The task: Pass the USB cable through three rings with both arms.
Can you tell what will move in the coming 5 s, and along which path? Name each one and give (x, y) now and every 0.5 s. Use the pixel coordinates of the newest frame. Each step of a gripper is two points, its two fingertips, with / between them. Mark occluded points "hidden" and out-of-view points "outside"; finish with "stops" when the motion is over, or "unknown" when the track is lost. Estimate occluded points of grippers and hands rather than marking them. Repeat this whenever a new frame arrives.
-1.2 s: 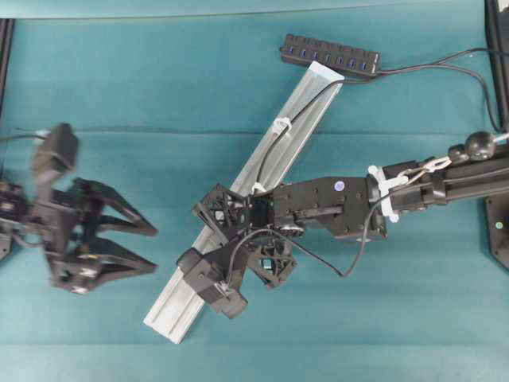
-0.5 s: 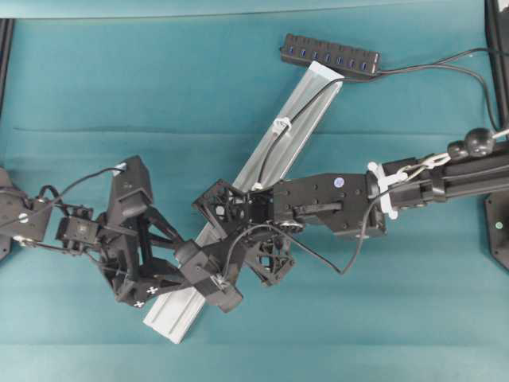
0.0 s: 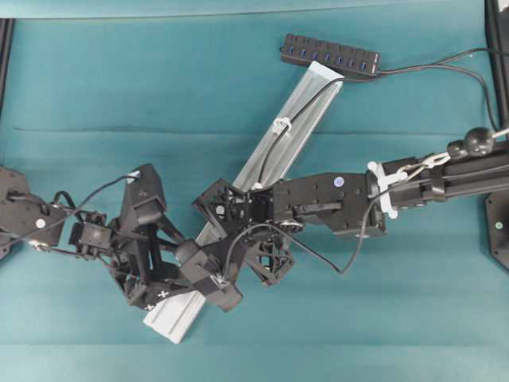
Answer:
black USB cable: (320, 93) (320, 93) (320, 93) (320, 93) (318, 95) (312, 101) (304, 109) (296, 116) stops
robot's left gripper: (195, 247)/(203, 287) (200, 262)/(202, 273) (202, 265)/(203, 270) (203, 265)/(204, 270) (203, 265)/(204, 270) (186, 273)/(187, 278) (168, 267)/(169, 272) (152, 261)/(152, 266) stops
robot's right gripper: (220, 251)/(215, 245) (220, 251)/(215, 245) (220, 251)/(215, 245) (221, 251)/(216, 245) (233, 256)/(208, 212) (238, 221)/(225, 173) (234, 199)/(224, 149) (225, 184)/(218, 132) (223, 178)/(217, 125) stops

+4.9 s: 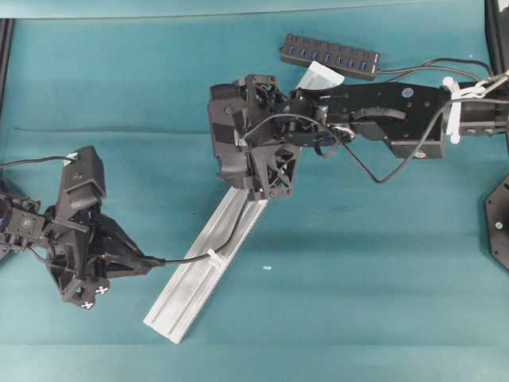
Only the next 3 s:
black USB cable: (294, 117) (294, 117) (294, 117) (293, 119) (291, 121) (288, 127) (284, 132)
robot's left gripper: (149, 260)/(150, 265) (149, 260)/(150, 265) (148, 254)/(150, 271) (142, 238)/(145, 283) (128, 172)/(122, 230) (80, 128)/(73, 192) (63, 119)/(53, 187)
robot's right gripper: (220, 177)/(214, 125) (220, 179)/(215, 127) (224, 184)/(220, 132) (224, 187)/(222, 134) (246, 160)/(252, 103) (290, 136)/(301, 77) (348, 130)/(358, 66)

